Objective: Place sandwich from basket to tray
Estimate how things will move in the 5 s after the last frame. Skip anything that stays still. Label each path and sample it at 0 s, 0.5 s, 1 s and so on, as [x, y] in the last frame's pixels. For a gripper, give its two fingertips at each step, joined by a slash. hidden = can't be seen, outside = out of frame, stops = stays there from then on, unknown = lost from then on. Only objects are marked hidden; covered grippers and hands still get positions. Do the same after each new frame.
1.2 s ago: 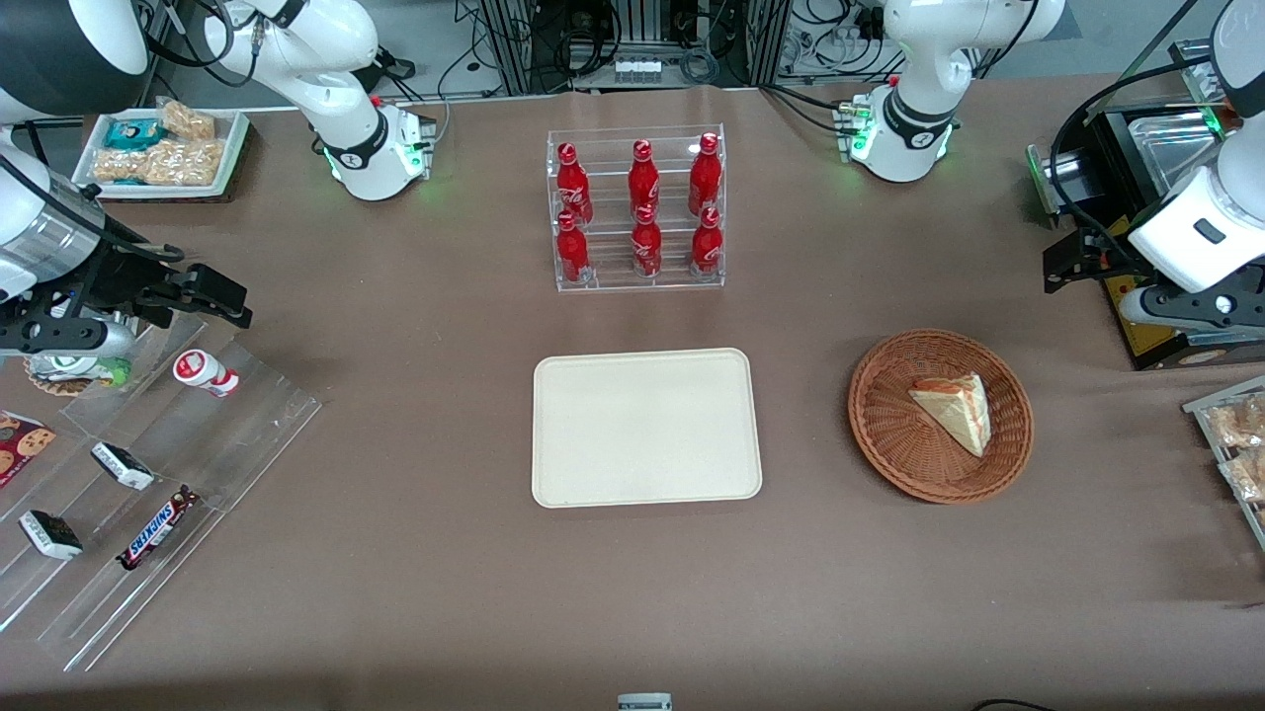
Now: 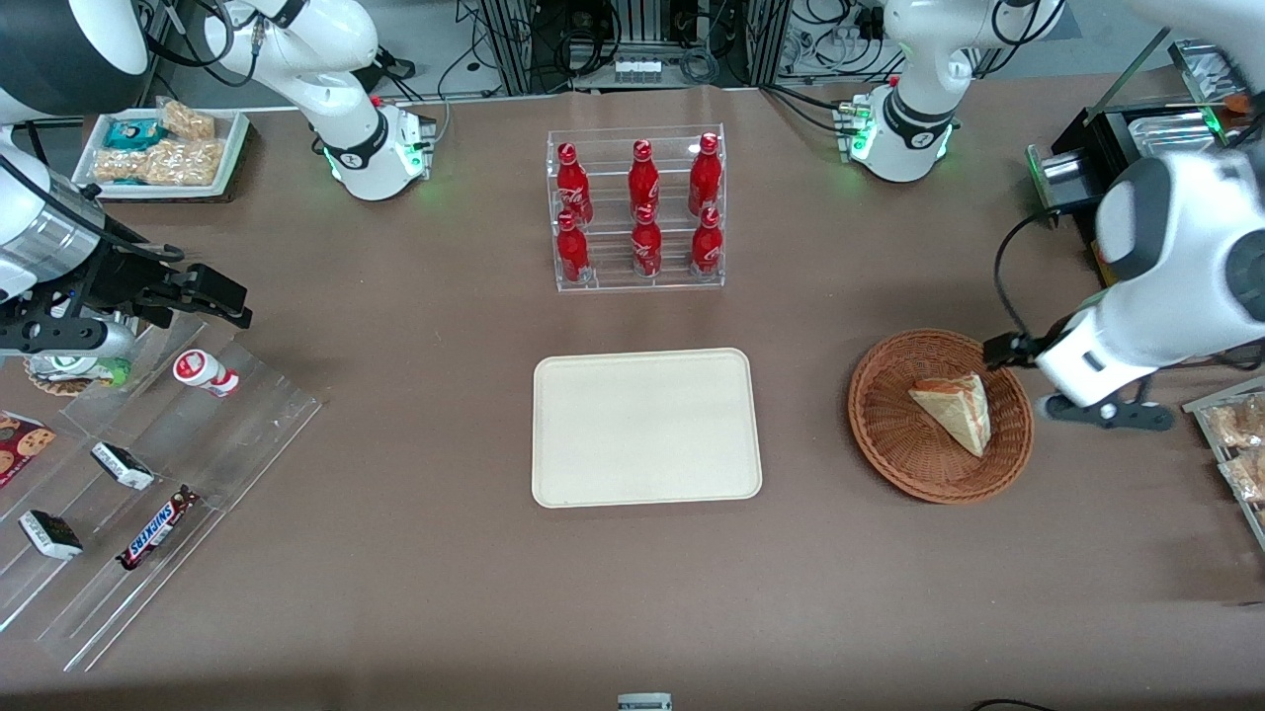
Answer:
triangular sandwich: [955, 411] [955, 411] [955, 411] [955, 411] [919, 417] [801, 425] [666, 433] [644, 434] stops
right gripper: [1073, 421]/[1136, 429] [1044, 422]/[1085, 411] [1019, 421]/[1042, 398] [1008, 422]/[1026, 398] [967, 435]/[988, 418] [825, 436]/[849, 425] [661, 433]/[688, 428] [698, 435]/[733, 429] [774, 439]/[818, 430] [850, 442]/[903, 431] [987, 396]/[1049, 390]

